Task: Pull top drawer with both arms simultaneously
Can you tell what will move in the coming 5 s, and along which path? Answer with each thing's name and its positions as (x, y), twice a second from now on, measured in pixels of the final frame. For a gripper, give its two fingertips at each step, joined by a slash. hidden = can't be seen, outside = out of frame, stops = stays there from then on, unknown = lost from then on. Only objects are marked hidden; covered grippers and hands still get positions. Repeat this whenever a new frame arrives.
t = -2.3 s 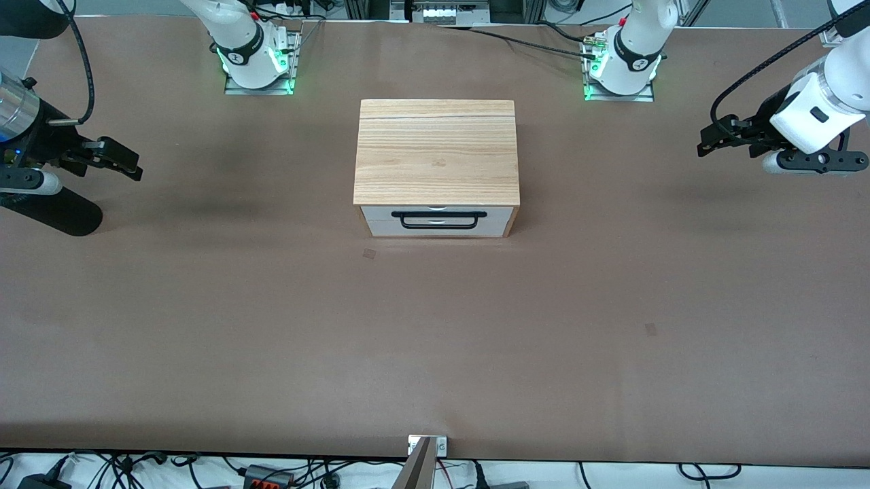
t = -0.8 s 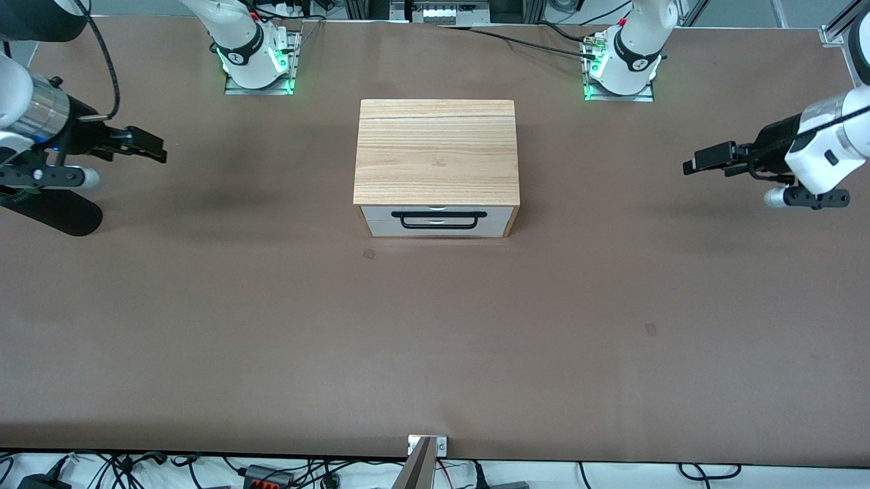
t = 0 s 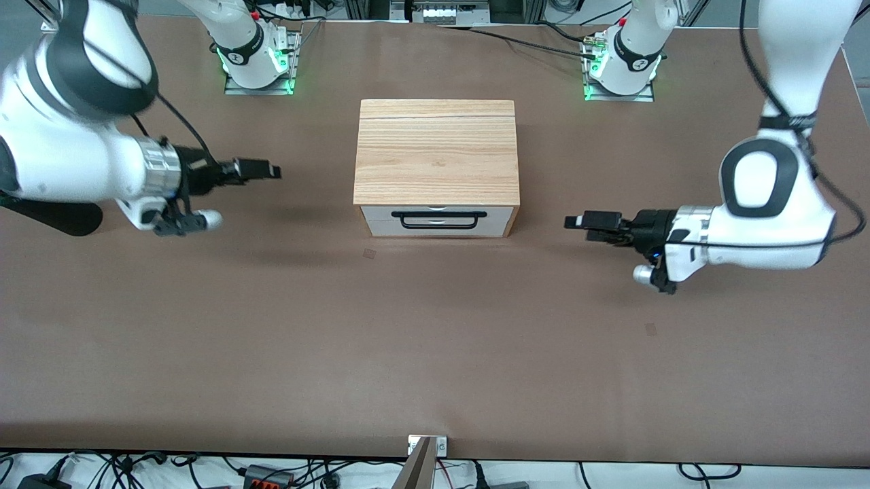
robot's left gripper: (564, 223)/(583, 235) (530, 235)/(535, 252) (504, 238)/(503, 256) (484, 231)/(481, 247) (474, 223)/(471, 236) (468, 221)/(466, 229) (462, 216)/(460, 222) (461, 217)/(460, 221) (459, 220)/(458, 222) (461, 224)/(461, 227) (466, 234)/(466, 237)
robot's right gripper: (245, 180)/(278, 174) (345, 212)/(368, 204) (393, 238)/(407, 224) (407, 238)/(417, 226) (416, 228)/(420, 220) (418, 225)/(420, 221) (418, 225)/(419, 222) (415, 223)/(416, 220) (412, 222)/(412, 219) (414, 228)/(414, 225) (418, 240)/(420, 237)

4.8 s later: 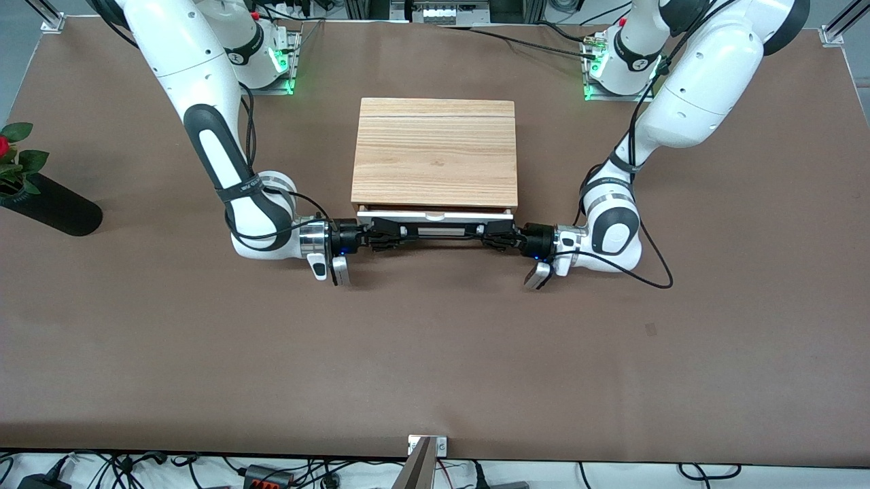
robot's left gripper: (464, 231)/(464, 233) (467, 239)/(466, 242) (468, 250)/(468, 253) (468, 256)/(468, 259) (468, 256)/(468, 259) (470, 256)/(469, 271) (477, 261)/(477, 282) (507, 280)/(515, 301) (545, 261)/(563, 285) (604, 220)/(632, 247) (662, 196)/(704, 212)
robot's right gripper: (417, 236)/(417, 232) (419, 245)/(420, 241) (420, 257)/(421, 253) (420, 264)/(421, 260) (419, 280)/(423, 264) (413, 282)/(419, 263) (391, 281)/(407, 265) (318, 283)/(352, 266) (223, 258)/(266, 241) (111, 225)/(164, 216) (65, 191)/(121, 186)

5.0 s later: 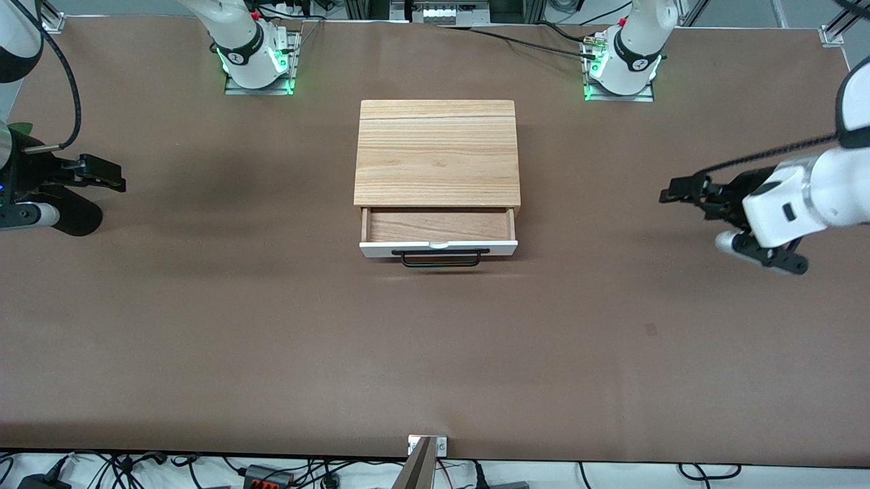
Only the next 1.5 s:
robot's left gripper: (660, 198)/(701, 214) (695, 171)/(745, 180) (695, 166)/(747, 170) (684, 137)/(736, 138)
robot's right gripper: (66, 192)/(122, 186) (52, 198)/(104, 200) (71, 175)/(121, 182) (63, 173)/(113, 181)

